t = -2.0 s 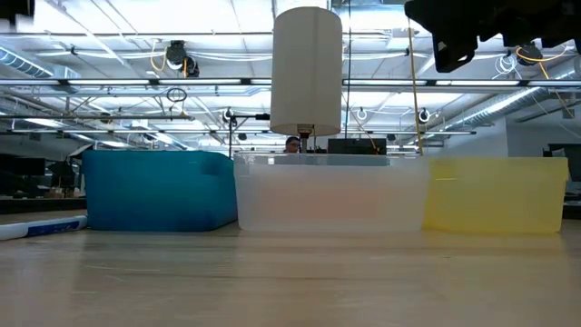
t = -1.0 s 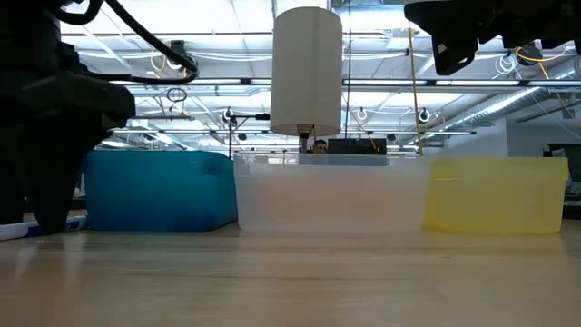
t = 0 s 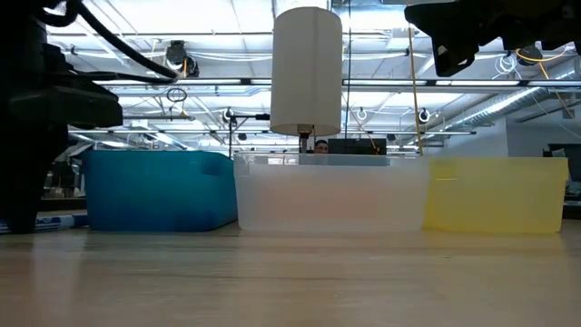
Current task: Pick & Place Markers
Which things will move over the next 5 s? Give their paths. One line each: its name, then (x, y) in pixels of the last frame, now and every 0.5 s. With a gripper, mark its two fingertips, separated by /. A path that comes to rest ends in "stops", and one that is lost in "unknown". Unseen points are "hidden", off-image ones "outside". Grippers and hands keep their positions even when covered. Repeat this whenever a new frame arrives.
dark blue and white marker: (44, 223) (38, 178) hidden hidden hidden hidden (403, 41) (451, 104) hidden hidden hidden
robot's left gripper: outside outside outside outside outside outside (231, 9)/outside outside (133, 43)/(132, 13) outside outside
robot's right gripper: (428, 6)/(405, 30) (428, 6)/(404, 30) outside/(394, 22) outside outside outside (400, 21)/(398, 23) (432, 113)/(429, 117) (435, 90)/(426, 106) stops

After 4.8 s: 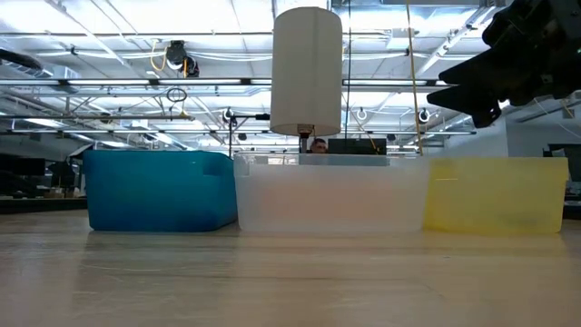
blue plastic bin: (160, 191) (160, 191) (160, 191) (160, 191) (160, 191) (161, 191) (162, 191) (164, 191) (166, 191) (195, 191) (243, 191)
clear plastic bin: (331, 193) (331, 193) (331, 193) (331, 193) (331, 193) (331, 193) (332, 193) (334, 193) (337, 193) (362, 194) (402, 194)
yellow plastic bin: (490, 194) (490, 194) (490, 194) (490, 194) (490, 194) (490, 194) (491, 194) (493, 194) (496, 194) (514, 195) (544, 195)
orange plastic bin: (318, 195) (318, 195) (318, 195) (318, 195) (318, 195) (318, 195) (318, 195) (319, 195) (320, 195) (329, 195) (344, 195)
light blue marker: hidden hidden (22, 221) (68, 223) stops
black and white marker: hidden hidden hidden (17, 222) (21, 223) (26, 224) stops
robot's left gripper: outside outside outside outside (80, 33)/(80, 33) (185, 14)/(185, 14) (186, 3)/(187, 3) outside outside outside outside
robot's right gripper: (436, 87)/(427, 105) (436, 87)/(427, 105) (436, 87)/(427, 105) (436, 87)/(427, 105) (432, 81)/(423, 101) (419, 69)/(406, 90) (310, 88)/(310, 95) (204, 153)/(217, 148) (208, 183)/(221, 177) (209, 198)/(222, 193) (243, 197)/(241, 189)

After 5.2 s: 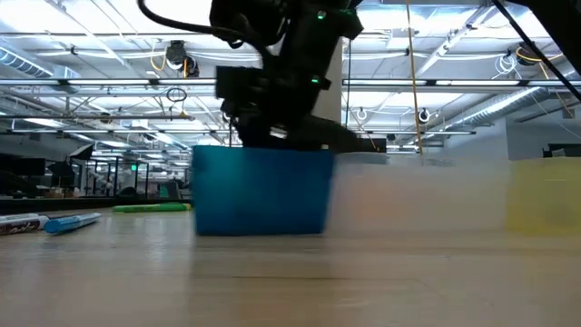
blue plastic bin: (261, 191) (269, 191) (273, 191) (258, 192) (241, 192) (241, 192) (241, 192) (237, 192) (213, 191) (203, 191) (203, 191)
clear plastic bin: (418, 194) (433, 194) (440, 193) (440, 193) (440, 193) (440, 193) (437, 193) (419, 193) (388, 192) (376, 192) (376, 192)
yellow plastic bin: (556, 195) (567, 195) (573, 195) (574, 195) (574, 195) (574, 195) (572, 195) (562, 195) (548, 195) (543, 195) (543, 195)
robot's left gripper: outside outside outside outside outside outside (178, 38)/(179, 36) (177, 40)/(178, 38) (177, 40)/(178, 38) (223, 27)/(223, 23) (246, 160)/(256, 154)
robot's right gripper: (272, 208)/(254, 197) (286, 198)/(263, 184) (301, 204)/(277, 193) (235, 163)/(222, 143) (342, 56)/(338, 57) (501, 121)/(501, 121) (558, 165)/(558, 165) (526, 181)/(526, 181) (472, 173)/(472, 173) (417, 148)/(417, 148) (383, 115)/(383, 115)

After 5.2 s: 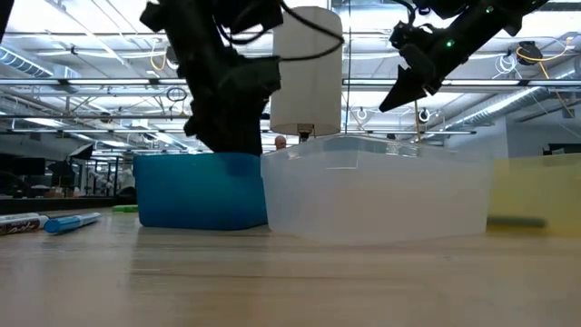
robot's left gripper: (247, 177)/(261, 173) (250, 207)/(266, 207) (245, 212)/(255, 212) (246, 206)/(252, 205) (260, 136)/(264, 133) (241, 136)/(247, 133) (236, 164)/(241, 163) (214, 171)/(218, 171) (208, 192)/(220, 194) (208, 201)/(215, 203) (213, 195)/(215, 196)

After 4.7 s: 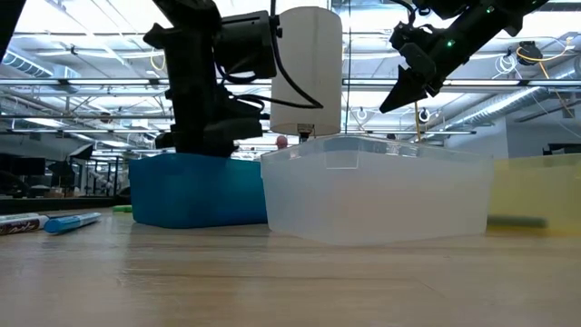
dark blue and white marker: (513, 222) (513, 222) (513, 222) (513, 222) (513, 222) (513, 222) (516, 222) (517, 223) (517, 223) (517, 223) (525, 223)
blue plastic bin: (202, 191) (202, 191) (202, 191) (202, 191) (202, 191) (202, 191) (202, 191) (202, 191) (202, 191) (202, 191) (224, 192)
clear plastic bin: (376, 192) (376, 192) (376, 192) (376, 192) (376, 192) (376, 192) (376, 192) (376, 192) (376, 192) (376, 192) (401, 191)
light green capped marker: hidden hidden (265, 63) (278, 45) (296, 55) (412, 98) hidden hidden hidden hidden hidden
robot's left gripper: (210, 202)/(213, 203) (227, 161)/(229, 160) (284, 45)/(286, 43) (289, 41)/(290, 39) (291, 36)/(292, 34) (281, 48)/(288, 35) (254, 77)/(260, 68) (166, 110)/(169, 109) (150, 156)/(151, 155) (114, 192)/(116, 192) (180, 176)/(182, 174)
robot's right gripper: (381, 113)/(381, 113) (379, 111)/(379, 111) (335, 30)/(332, 37) outside/(276, 22) (278, 29)/(277, 30) (380, 73)/(380, 74) (478, 152)/(472, 157) (493, 140)/(476, 151) (465, 109)/(452, 120) (464, 95)/(450, 108) (464, 96)/(451, 108)

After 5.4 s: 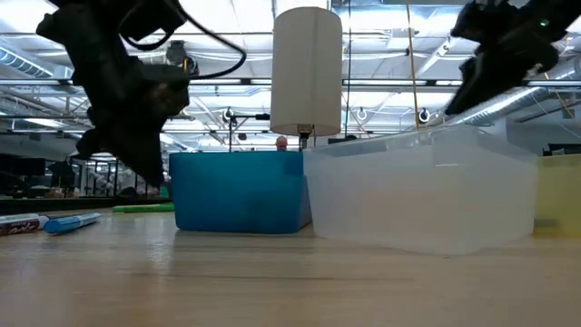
blue plastic bin: (241, 193) (241, 193) (241, 193) (241, 193) (241, 193) (240, 193) (237, 192) (232, 192) stops
robot's left gripper: (163, 186)/(164, 185) (157, 190)/(158, 190) (152, 192)/(152, 191) (153, 191)/(154, 191) (153, 191)/(155, 190) stops
robot's right gripper: (451, 117)/(446, 117) (366, 148)/(365, 147) (354, 180)/(354, 180) (331, 169)/(331, 169) (356, 168)/(356, 168) (357, 174)/(357, 174) (305, 151)/(305, 151) (322, 185)/(322, 185) (284, 174)/(284, 174) (302, 154)/(302, 154) (428, 137)/(428, 137)

